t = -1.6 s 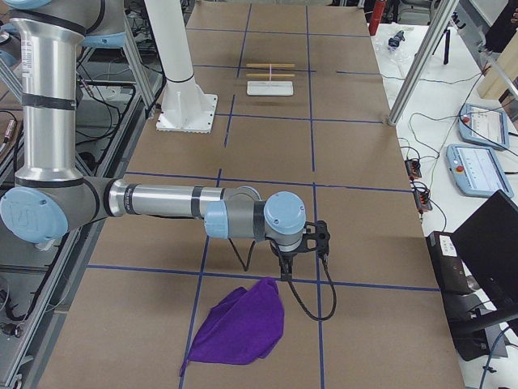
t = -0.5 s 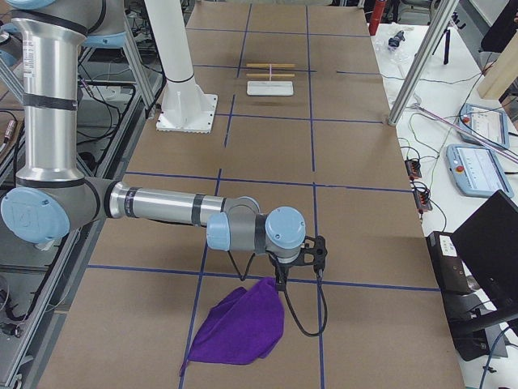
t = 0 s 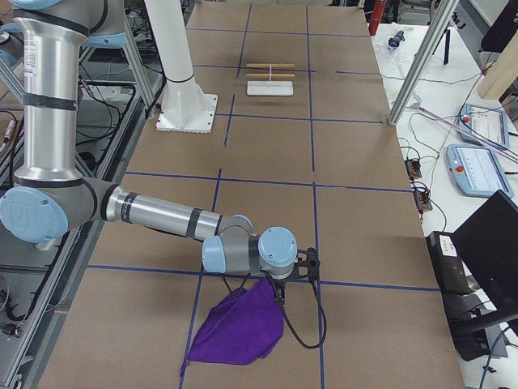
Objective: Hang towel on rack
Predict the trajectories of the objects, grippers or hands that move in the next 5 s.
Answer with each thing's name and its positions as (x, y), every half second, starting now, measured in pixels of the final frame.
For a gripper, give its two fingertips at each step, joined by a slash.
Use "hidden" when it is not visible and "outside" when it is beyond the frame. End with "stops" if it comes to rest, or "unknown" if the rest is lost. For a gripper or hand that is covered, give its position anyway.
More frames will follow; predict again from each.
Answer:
purple towel: (241, 327) (241, 327) (242, 325) (250, 313) (257, 300) (272, 267) (299, 200) (325, 133) (316, 109) (304, 88) (294, 72)
robot's left gripper: outside outside outside outside outside outside outside (326, 7)/(327, 10) (320, 32)/(326, 30) (305, 51)/(315, 45) (294, 58)/(307, 52)
robot's right gripper: (268, 270)/(273, 298) (249, 280)/(256, 306) (242, 288)/(250, 314) (244, 297)/(248, 309) (251, 292)/(252, 295) (286, 247)/(287, 249) (329, 173)/(330, 175) (332, 110)/(332, 112) (310, 78)/(310, 79) (299, 57)/(300, 59) (296, 53)/(297, 55)

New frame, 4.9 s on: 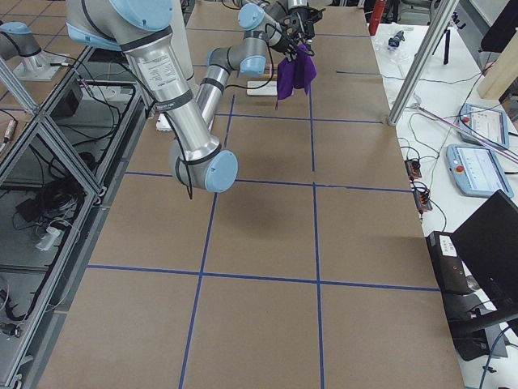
purple towel: (295, 72) (292, 70) (289, 68) (291, 74) (293, 80) (294, 82) (293, 77) (296, 74) (284, 78) (276, 79) (273, 78)
robot's left gripper: (295, 58)/(307, 52) (296, 58)/(309, 52) (299, 59)/(307, 55) (303, 56)/(303, 56) (303, 56)/(303, 56) (304, 55)/(304, 55) (305, 55)/(305, 54) (308, 51)/(308, 51) (294, 60)/(294, 60) (281, 56)/(281, 56) (280, 52)/(280, 52)
robot's right gripper: (297, 54)/(298, 55) (293, 52)/(293, 53) (291, 50)/(291, 51) (290, 51)/(291, 52) (289, 49)/(290, 53) (283, 41)/(287, 59) (265, 52)/(268, 72) (261, 80)/(263, 96) (262, 101)/(268, 113) (273, 121)/(280, 136) (281, 143)/(289, 160)

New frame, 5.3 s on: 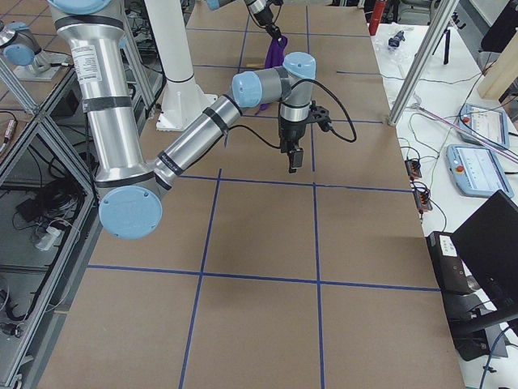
robot's left gripper: (281, 44)/(281, 44) (282, 37)/(283, 37) (281, 38)/(283, 41) (281, 32)/(283, 42) (293, 18)/(291, 30) (301, 4)/(297, 15) outside/(294, 2) outside outside stops
robot's right gripper: (284, 154)/(292, 172) (286, 157)/(293, 176) (289, 158)/(296, 178) (295, 180)/(303, 201) (295, 216)/(299, 240) (289, 232)/(292, 259) (286, 235)/(289, 262) (284, 237)/(285, 264) (281, 237)/(282, 265) (279, 245)/(279, 274) (282, 241)/(280, 269)

